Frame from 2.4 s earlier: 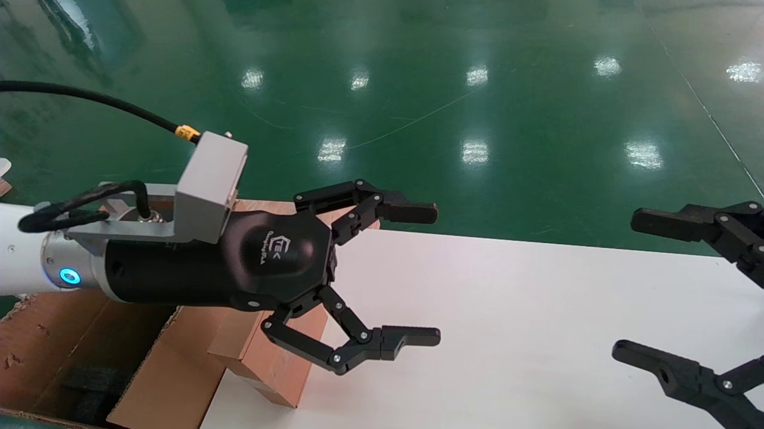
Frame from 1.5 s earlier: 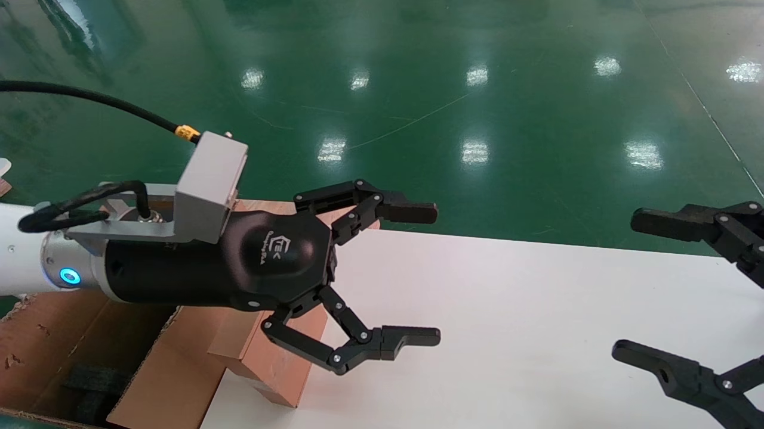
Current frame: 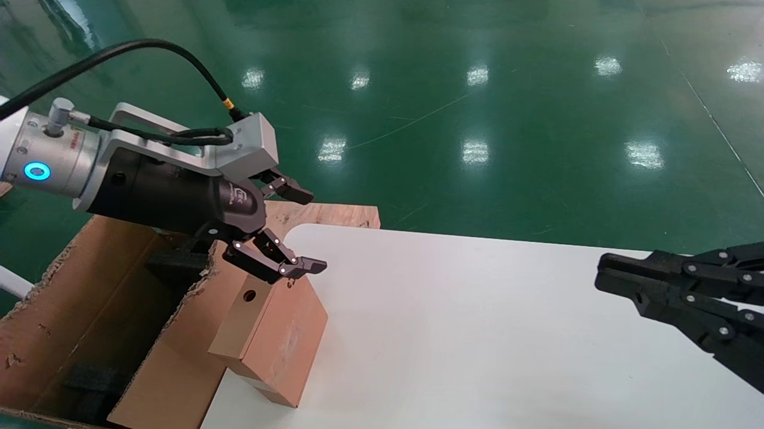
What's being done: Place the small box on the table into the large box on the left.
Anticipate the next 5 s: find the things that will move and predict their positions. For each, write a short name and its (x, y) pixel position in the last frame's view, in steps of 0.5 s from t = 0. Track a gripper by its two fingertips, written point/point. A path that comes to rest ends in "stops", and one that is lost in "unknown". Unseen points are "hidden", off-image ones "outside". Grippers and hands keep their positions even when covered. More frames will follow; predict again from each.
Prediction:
left gripper: (312, 198)/(326, 266) (305, 185)/(323, 246) (298, 185)/(318, 244) (309, 187)/(319, 231) (325, 190)/(322, 212) (338, 188)/(323, 194) (281, 192)/(284, 197) (282, 203)/(288, 210) (277, 227)/(289, 236) (271, 251)/(289, 261) (266, 275)/(290, 287)

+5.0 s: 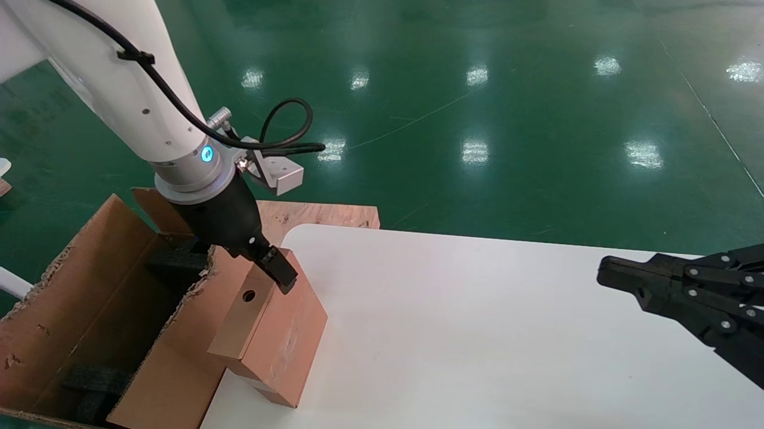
small brown cardboard box: (272, 327) (272, 327) (272, 327) (272, 327) (272, 327) (272, 327) (272, 327) (272, 327) (270, 327) (273, 298) (274, 100)
left gripper: (266, 275)/(290, 287) (257, 289)/(285, 303) (247, 304)/(279, 319) (243, 310)/(278, 327) (246, 307)/(282, 324) (246, 307)/(282, 325) (246, 309)/(280, 327) (247, 310)/(277, 327) (248, 315)/(267, 324) (251, 288)/(271, 298) (248, 100)/(269, 106)
right gripper: (599, 266)/(597, 276) (599, 266)/(597, 276) (599, 266)/(597, 276) (599, 266)/(597, 276) (599, 266)/(597, 276) (599, 266)/(597, 276) (600, 262)/(596, 280) (602, 251)/(594, 288) (616, 230)/(599, 321) (630, 219)/(611, 343) (633, 218)/(614, 346)

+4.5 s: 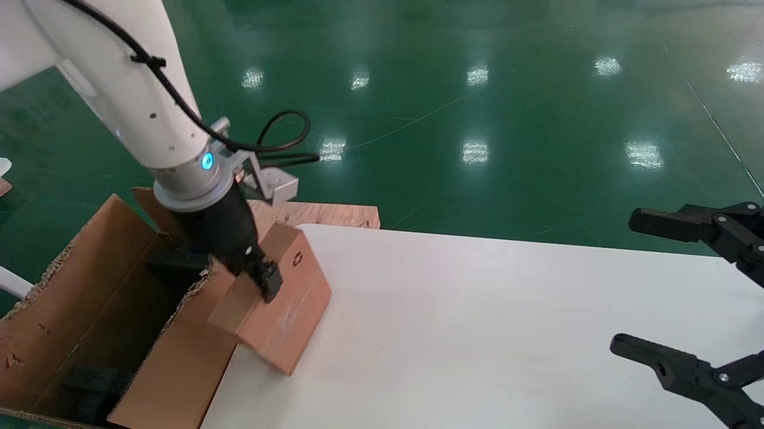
small brown cardboard box: (273, 298) (274, 100) (208, 70) (152, 116) (116, 186) (79, 256) (58, 289) (73, 285) (77, 294) stops
left gripper: (251, 288)/(271, 298) (248, 100)/(269, 106) (178, 68)/(200, 73) (123, 113)/(145, 118) (89, 182)/(110, 188) (56, 251)/(75, 258) (38, 281)/(58, 289) (53, 278)/(74, 286) (56, 287)/(78, 295) (57, 285)/(78, 294) (57, 280)/(79, 288)

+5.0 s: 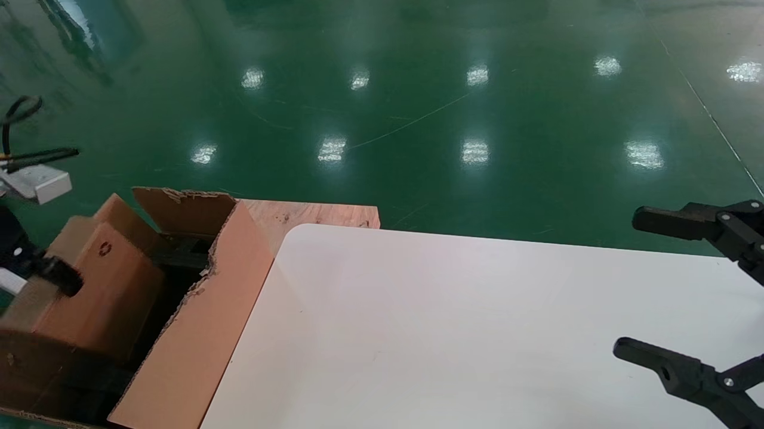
small brown cardboard box: (81, 291) (74, 292) (60, 300) (47, 312) (57, 318) (95, 322) (133, 325) (148, 327) stops
left gripper: (57, 280)/(79, 288) (45, 284)/(66, 292) (26, 293)/(45, 302) (8, 304)/(26, 314) (4, 305)/(24, 315) (7, 295)/(32, 307) (11, 285)/(41, 299) (116, 212)/(140, 221) (250, 128)/(263, 130) (320, 122)/(332, 134) (388, 164)/(404, 204)

